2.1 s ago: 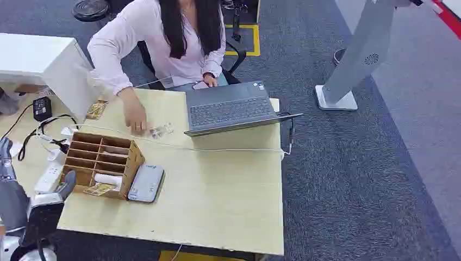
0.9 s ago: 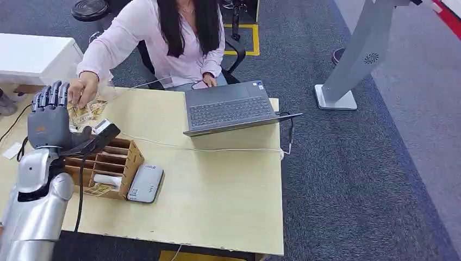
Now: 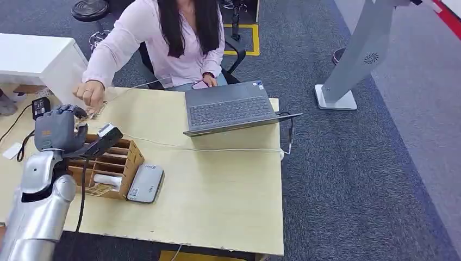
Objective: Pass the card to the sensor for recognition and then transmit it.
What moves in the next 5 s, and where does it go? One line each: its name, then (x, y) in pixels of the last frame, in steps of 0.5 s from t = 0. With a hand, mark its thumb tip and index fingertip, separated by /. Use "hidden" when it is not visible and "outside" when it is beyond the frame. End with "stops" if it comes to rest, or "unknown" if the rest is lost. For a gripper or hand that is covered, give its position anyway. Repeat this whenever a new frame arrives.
pale printed card: (81, 118) (83, 117) (89, 120) (138, 133) (153, 171) (156, 180) (151, 182) (147, 184) (147, 184) (137, 179) (130, 176)
robot hand: (86, 125)/(85, 114) (83, 120)/(84, 113) (89, 123)/(89, 115) (138, 136)/(140, 129) (153, 174)/(156, 166) (158, 181)/(162, 174) (152, 184)/(155, 176) (149, 186)/(151, 178) (148, 186)/(151, 178) (138, 182)/(140, 174) (131, 179)/(133, 171)
human hand on the left: (98, 109)/(91, 113) (134, 72)/(129, 78) (197, 71)/(193, 81) (192, 83)/(192, 89) (194, 83)/(192, 89) (194, 84)/(192, 90) (196, 83)/(194, 90) stops

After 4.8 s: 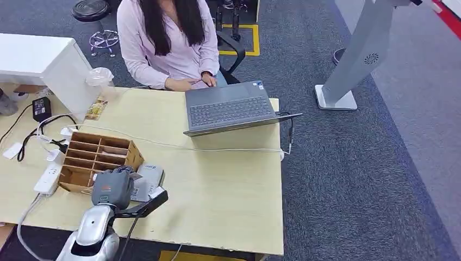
pale printed card: (130, 176) (130, 177) (133, 174) (143, 169) (144, 173) (142, 166) (124, 137) (95, 102) (83, 90) (129, 103) (159, 110)
robot hand: (131, 179)/(133, 171) (132, 180)/(133, 172) (133, 178)/(135, 169) (142, 172)/(143, 164) (145, 176)/(147, 168) (143, 170)/(146, 162) (126, 140)/(127, 133) (94, 105)/(93, 97) (81, 94)/(80, 84) (93, 110)/(87, 80) (121, 150)/(109, 111)
human hand on the left: (198, 80)/(194, 89) (197, 81)/(193, 89) (196, 81)/(192, 89) (184, 74)/(188, 84) (165, 96)/(164, 102) (170, 104)/(169, 109) (158, 100)/(161, 106) (109, 89)/(109, 98) (88, 86)/(86, 96) (131, 99)/(125, 105) (164, 104)/(157, 111)

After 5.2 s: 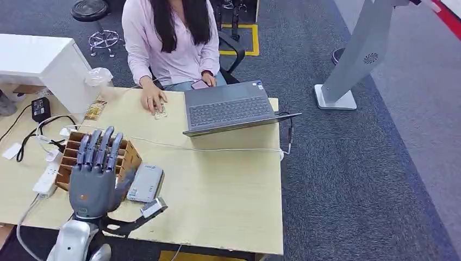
robot hand: (133, 169)/(120, 134) (140, 211)/(141, 169) (130, 217)/(131, 174) (117, 215)/(115, 173) (106, 210)/(101, 168) (100, 206)/(93, 163) (97, 206)/(91, 164) (90, 209)/(81, 167) (88, 211)/(79, 170) (92, 207)/(82, 166) (94, 205)/(84, 164)
human hand on the left: (166, 101)/(161, 111) (181, 78)/(179, 85) (200, 78)/(196, 88) (204, 79)/(199, 88) (201, 80)/(197, 88) (196, 80)/(193, 89) stops

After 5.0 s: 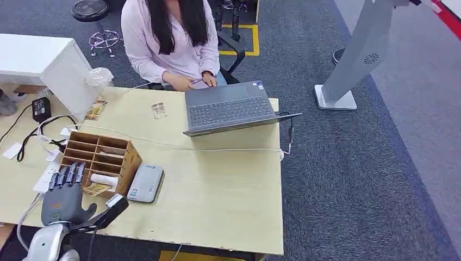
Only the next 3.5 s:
yellow printed card: (96, 189) (96, 189) (96, 188) (96, 186) (94, 174) (94, 157) (71, 104) (63, 92)
robot hand: (94, 205)/(84, 164) (94, 197)/(91, 177) (92, 193)/(92, 179) (91, 189)/(91, 179) (88, 176)/(88, 167) (86, 158)/(86, 149) (61, 101)/(62, 92) (55, 91)/(55, 81)
human hand on the left: (195, 81)/(193, 89) (196, 81)/(194, 89) (199, 80)/(196, 89) (203, 79)/(199, 88) (191, 68)/(197, 81) (102, 98)/(108, 110) (76, 101)/(70, 120) (75, 94)/(72, 107)

